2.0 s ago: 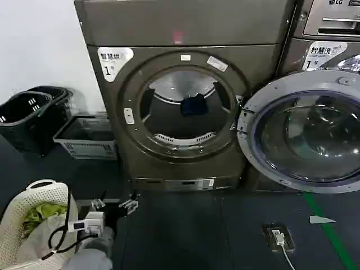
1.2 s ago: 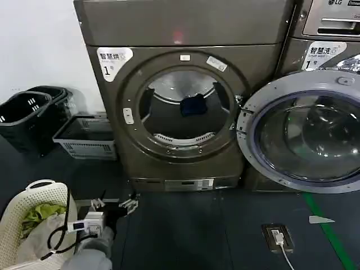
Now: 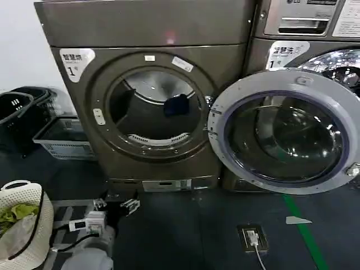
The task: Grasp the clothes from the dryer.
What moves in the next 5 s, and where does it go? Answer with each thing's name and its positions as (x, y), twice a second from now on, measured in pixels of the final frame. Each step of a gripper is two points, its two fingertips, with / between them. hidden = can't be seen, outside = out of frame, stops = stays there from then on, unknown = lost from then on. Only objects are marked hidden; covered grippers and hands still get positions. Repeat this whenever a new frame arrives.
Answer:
dark blue cloth: (177, 106) (172, 106) (168, 106) (167, 108) (167, 111) (167, 115) (168, 120) (166, 126) (165, 132) hidden hidden

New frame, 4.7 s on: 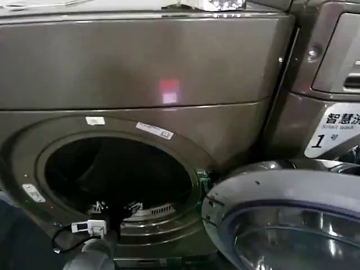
black robot gripper: (110, 191)/(140, 192) (110, 191)/(140, 192) (111, 189)/(141, 191) (116, 171)/(143, 173) (119, 161)/(143, 163) (121, 154)/(143, 156) (123, 150)/(143, 151) (123, 153)/(142, 154) (124, 155)/(140, 157) (126, 156)/(137, 157) (127, 157)/(134, 158)

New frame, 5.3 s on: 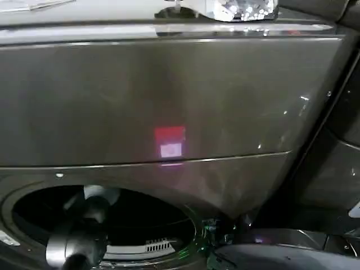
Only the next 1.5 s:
black robot gripper: (128, 157)/(132, 158) (128, 154)/(131, 154) (127, 150)/(131, 151) (126, 146)/(130, 147)

